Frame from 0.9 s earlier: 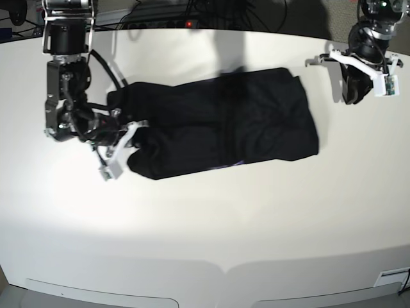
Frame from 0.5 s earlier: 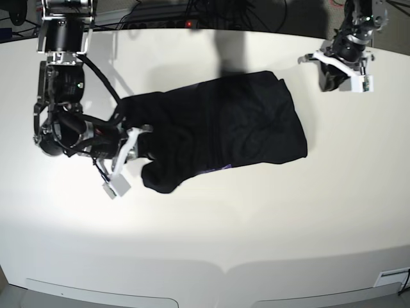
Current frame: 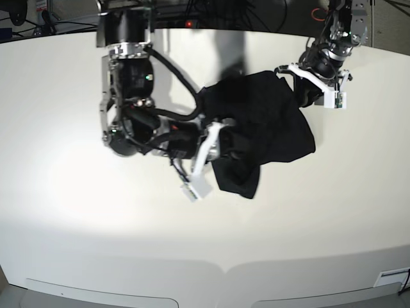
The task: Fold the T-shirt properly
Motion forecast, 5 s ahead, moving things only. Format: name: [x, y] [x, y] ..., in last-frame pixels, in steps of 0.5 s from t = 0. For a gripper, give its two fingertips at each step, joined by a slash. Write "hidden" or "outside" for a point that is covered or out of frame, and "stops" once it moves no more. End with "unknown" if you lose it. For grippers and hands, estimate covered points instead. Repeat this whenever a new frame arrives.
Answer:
black printed T-shirt: [256, 127] [264, 125] [265, 124] [266, 123] [266, 123] [269, 120] [269, 120] [263, 120] [262, 122] [262, 126] [260, 127]
robot's left gripper: [290, 102]/[286, 101] [290, 102]/[286, 101] [302, 101]/[298, 100] [337, 127]/[333, 126] [241, 112]/[241, 112] [293, 103]/[293, 103] [308, 111]/[308, 111] [266, 91]/[266, 91] [280, 118]/[280, 118] [315, 143]/[315, 143] [284, 112]/[284, 112]
robot's right gripper: [244, 162]/[243, 163] [295, 144]/[293, 146] [338, 123]/[330, 135] [279, 205]/[279, 205] [225, 183]/[225, 183] [224, 184]/[224, 184] [255, 197]/[255, 197] [269, 168]/[269, 168] [249, 141]/[249, 141] [248, 148]/[248, 148] [212, 130]/[212, 130]

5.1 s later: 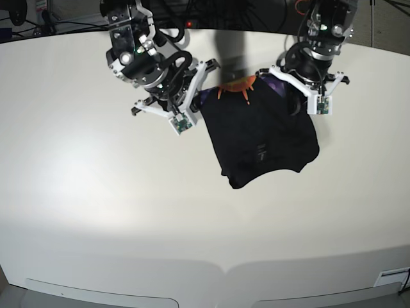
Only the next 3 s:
robot's left gripper: [284, 112]/[283, 112] [292, 125]/[292, 125] [302, 123]/[302, 123] [319, 32]/[319, 32] outside outside outside
robot's right gripper: [210, 121]/[210, 121] [220, 107]/[220, 107] [195, 120]/[195, 120] [139, 46]/[139, 46] outside outside [126, 11]/[126, 11]

